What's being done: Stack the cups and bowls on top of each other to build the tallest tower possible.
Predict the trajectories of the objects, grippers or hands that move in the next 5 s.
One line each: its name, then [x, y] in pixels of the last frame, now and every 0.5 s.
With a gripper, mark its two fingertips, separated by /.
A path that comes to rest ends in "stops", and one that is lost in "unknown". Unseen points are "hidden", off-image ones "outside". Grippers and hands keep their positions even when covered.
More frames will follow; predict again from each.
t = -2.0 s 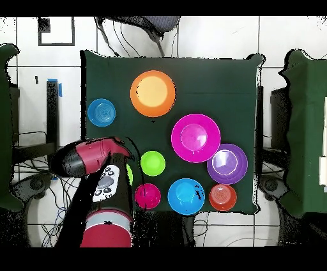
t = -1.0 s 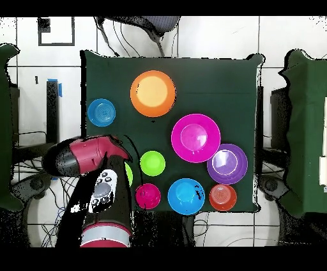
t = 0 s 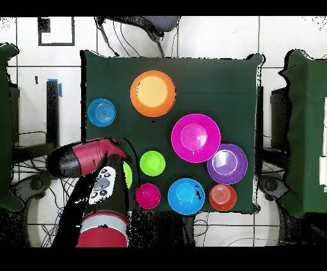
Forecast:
small red cup: hidden hidden hidden hidden hidden hidden hidden hidden hidden [130, 139] [152, 128]
gripper: [97, 146]/[107, 144] [97, 153]/[106, 151] [100, 157]/[109, 156] [102, 158]/[111, 156] [102, 156]/[111, 155] [103, 156]/[111, 154] [104, 155]/[110, 154] [105, 148]/[105, 148] [107, 147]/[107, 147] [126, 143]/[126, 143] [163, 129]/[163, 129]

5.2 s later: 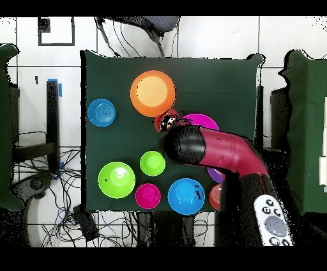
small red cup: [167, 121] [189, 110] [185, 112] [182, 103] [188, 95] [179, 84] [168, 73] [156, 64] [146, 62] [144, 71] [147, 77]
gripper: [178, 123]/[178, 123] [202, 112]/[202, 112] [196, 114]/[196, 114] [194, 104]/[194, 104] [197, 95]/[197, 95] [185, 84]/[185, 84] [176, 74]/[176, 74] [166, 62]/[166, 62] [152, 63]/[152, 63] [150, 75]/[150, 75] [154, 81]/[154, 81]

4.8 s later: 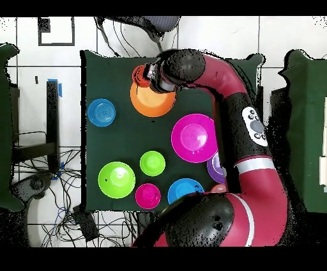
small red cup: [144, 76] [150, 79] [154, 79] [157, 79] [158, 79] [157, 80] [154, 79] [155, 83] [157, 87] [158, 85] [157, 82]
gripper: [152, 79]/[152, 79] [158, 82]/[158, 82] [163, 82]/[163, 82] [166, 82]/[166, 82] [168, 81]/[168, 81] [167, 82]/[167, 82] [164, 82]/[164, 82] [164, 87]/[164, 87] [168, 91]/[168, 91] [168, 89]/[168, 89] [166, 85]/[166, 85]

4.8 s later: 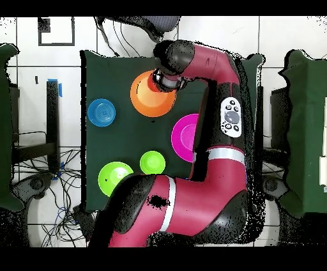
gripper: [168, 87]/[168, 87] [165, 85]/[165, 85] [163, 86]/[163, 86] [158, 85]/[168, 89] [161, 83]/[171, 88] [163, 78]/[173, 82] [159, 73]/[168, 78] [153, 72]/[163, 78] [151, 76]/[161, 82] [156, 81]/[167, 86] [202, 86]/[213, 94]

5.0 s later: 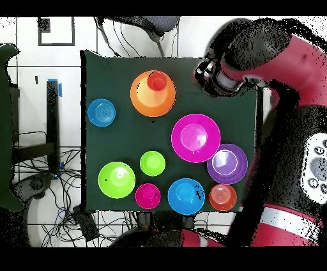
gripper: [204, 86]/[215, 94] [228, 93]/[239, 101] [221, 93]/[233, 100] [215, 94]/[226, 100] [214, 94]/[224, 101] [216, 102]/[227, 108] [217, 102]/[227, 108] [212, 104]/[223, 110] [212, 104]/[223, 110] [216, 104]/[226, 110] [210, 104]/[220, 109]

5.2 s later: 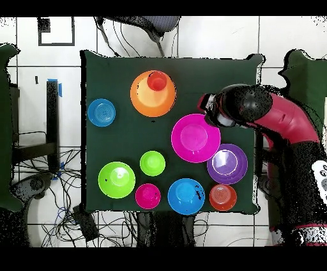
gripper: [202, 108]/[212, 113] [185, 114]/[196, 118] [164, 123]/[176, 125] [159, 124]/[170, 124] [151, 128]/[162, 128] [145, 134]/[155, 134] [145, 139]/[155, 139] [153, 143]/[163, 143] [161, 143]/[171, 143] [161, 144]/[170, 145] [158, 148]/[167, 148]

